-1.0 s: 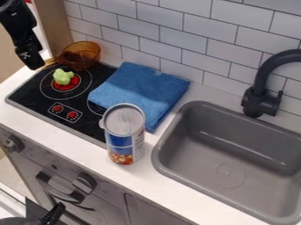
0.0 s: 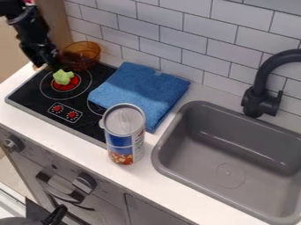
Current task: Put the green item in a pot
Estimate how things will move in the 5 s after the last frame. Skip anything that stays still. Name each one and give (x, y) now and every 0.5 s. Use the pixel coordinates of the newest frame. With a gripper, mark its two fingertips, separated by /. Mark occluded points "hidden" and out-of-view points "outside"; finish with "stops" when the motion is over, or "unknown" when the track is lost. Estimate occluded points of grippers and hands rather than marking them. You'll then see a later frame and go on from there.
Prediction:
green toy broccoli: (63, 77) (63, 77) (65, 78) (64, 78) (62, 78) (65, 72) (61, 46) (57, 37) (76, 34) (81, 53) (82, 56)
black robot gripper: (55, 66)/(39, 66) (68, 74)/(48, 70) (76, 80)/(55, 77) (74, 82)/(55, 77) (72, 85)/(55, 78) (74, 78)/(58, 72) (72, 51)/(56, 45) (68, 42)/(52, 36) (86, 39)/(71, 33) (86, 43)/(67, 38) (75, 46)/(57, 39)

